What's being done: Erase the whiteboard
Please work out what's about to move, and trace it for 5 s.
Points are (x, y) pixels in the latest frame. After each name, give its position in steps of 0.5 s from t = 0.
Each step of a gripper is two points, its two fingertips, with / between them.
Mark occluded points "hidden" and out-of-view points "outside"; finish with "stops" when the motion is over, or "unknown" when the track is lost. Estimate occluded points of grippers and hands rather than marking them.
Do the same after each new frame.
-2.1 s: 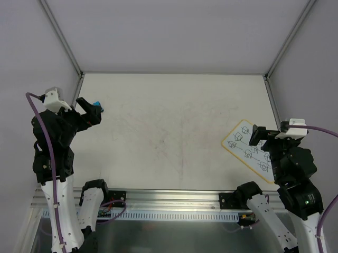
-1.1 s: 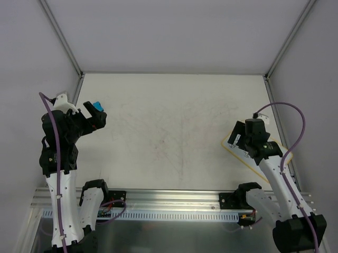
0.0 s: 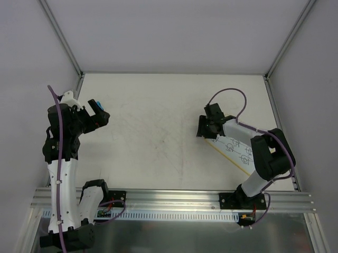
yellow-framed whiteboard: (240, 146) (195, 145) (179, 145) stops
blue and black eraser: (97, 108) (97, 108) (97, 108) (97, 108) hidden (97, 108) (97, 108) (97, 108) (98, 108) (115, 114) (153, 125)
robot's left gripper: (90, 120)/(108, 114) (91, 121)/(109, 114) (89, 123)/(107, 114) (91, 124)/(108, 115) (92, 126)/(109, 117) (93, 129)/(109, 118) (90, 115)/(104, 106) (92, 111)/(102, 106) (96, 111)/(101, 108) (114, 113)/(119, 111) (152, 128)/(158, 127)
robot's right gripper: (197, 136)/(205, 137) (152, 160)/(157, 157) (184, 131)/(191, 129) (209, 146)/(212, 147) (207, 144)/(208, 144) (209, 146)/(209, 146) (210, 148)/(210, 148) stops

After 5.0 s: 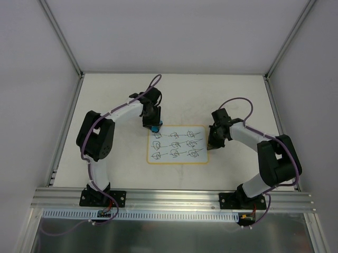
blue and black eraser: (155, 126) (162, 133) (147, 132) (153, 133) (161, 132) (161, 132) (167, 133) (164, 137) (147, 139) (159, 145) (163, 141)
robot's left gripper: (153, 129)/(159, 129) (159, 136)/(165, 136) (144, 134)/(149, 134) (151, 135)/(157, 136) (159, 134)/(164, 134) (159, 134)/(165, 134) (164, 135)/(169, 135) (163, 137)/(169, 138) (144, 141)/(150, 142) (156, 147)/(162, 148) (160, 143)/(165, 143)
robot's right gripper: (208, 148)/(208, 148) (208, 148)/(208, 148) (206, 147)/(206, 147) (207, 148)/(207, 148) (207, 147)/(211, 148) (206, 141)/(208, 142) stops

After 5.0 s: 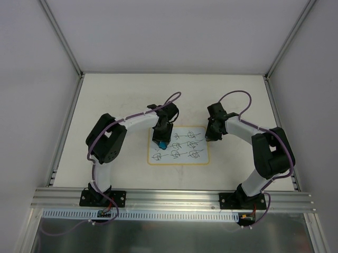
yellow-framed whiteboard: (178, 145) (176, 138) stops
blue and black eraser: (163, 143) (156, 131) (152, 132) (173, 139) (146, 131) (142, 133) (158, 141) (158, 142) (140, 138) (143, 137) (149, 139)
robot's left gripper: (160, 144)/(166, 145) (155, 131)/(161, 131) (146, 133)/(151, 133) (170, 140)/(175, 142) (144, 134)/(149, 134) (135, 133)/(141, 132) (158, 144)/(164, 145) (156, 145)/(162, 145) (136, 141)/(141, 140) (142, 138)/(147, 138) (143, 140)/(149, 141)

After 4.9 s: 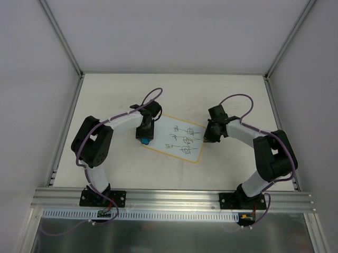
blue and black eraser: (145, 138) (163, 142) (173, 147) (174, 146) (174, 147) (175, 149) (174, 151) (173, 149) stops
robot's left gripper: (143, 140)/(148, 140) (160, 143)/(165, 145) (169, 148)/(175, 150) (154, 127)/(170, 128) (133, 133)/(147, 132) (135, 135)/(148, 134) (139, 138)/(149, 137) (139, 141)/(149, 140) (138, 141)/(148, 140) (140, 143)/(147, 142) (141, 143)/(147, 142)
robot's right gripper: (205, 141)/(205, 141) (206, 141)/(206, 141) (208, 141)/(208, 141) (201, 135)/(212, 137) (173, 139)/(186, 140) (169, 142)/(180, 143) (171, 145)/(180, 146) (174, 145)/(179, 145) (170, 139)/(176, 138) (170, 142)/(176, 140) (170, 142)/(178, 140)

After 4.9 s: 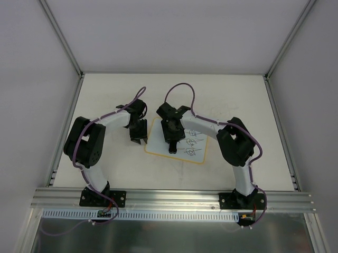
blue and black eraser: (173, 147) (173, 148) (173, 148) (172, 148) (173, 148) (173, 148) (174, 148) (186, 147) (185, 142) (168, 140) (191, 136)
robot's left gripper: (141, 143)/(147, 142) (144, 143)/(148, 142) (144, 143)/(148, 142) (146, 143)/(147, 143) (147, 143)/(147, 143) stops
robot's right gripper: (169, 142)/(178, 140) (171, 144)/(179, 143) (169, 145)/(178, 144) (173, 144)/(174, 144) (175, 144)/(179, 144) (169, 144)/(180, 143) (174, 147)/(176, 146) (188, 144)/(191, 144) (189, 141)/(191, 141) (165, 139)/(168, 138) (190, 134)/(192, 134)

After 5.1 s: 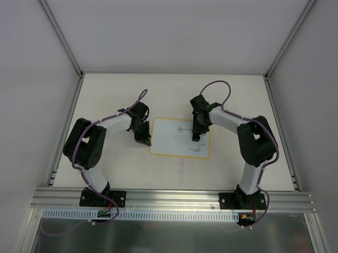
yellow-framed whiteboard: (181, 138) (178, 138) (177, 137) (180, 137) (178, 140) (178, 142) (177, 145) (178, 147) (180, 148) (178, 148) (177, 149)
blue and black eraser: (196, 135) (178, 136) (170, 135) (188, 130) (191, 132) (190, 135) (184, 137) (172, 137) (192, 135) (186, 137) (168, 142)
robot's left gripper: (149, 145)/(149, 144) (148, 145)/(149, 145) (147, 147)/(148, 146) (149, 146)/(149, 146) (145, 146)/(150, 145) (147, 135)/(151, 135) (148, 138)/(149, 138) (147, 141)/(148, 141) stops
robot's right gripper: (196, 134)/(198, 134) (179, 133)/(182, 133) (165, 136)/(167, 135) (191, 128)/(193, 128) (190, 132)/(192, 132) (189, 134)/(192, 134) (183, 138)/(185, 137) (167, 137)/(170, 136) (193, 135)/(195, 135) (184, 136)/(186, 136) (168, 141)/(171, 140)

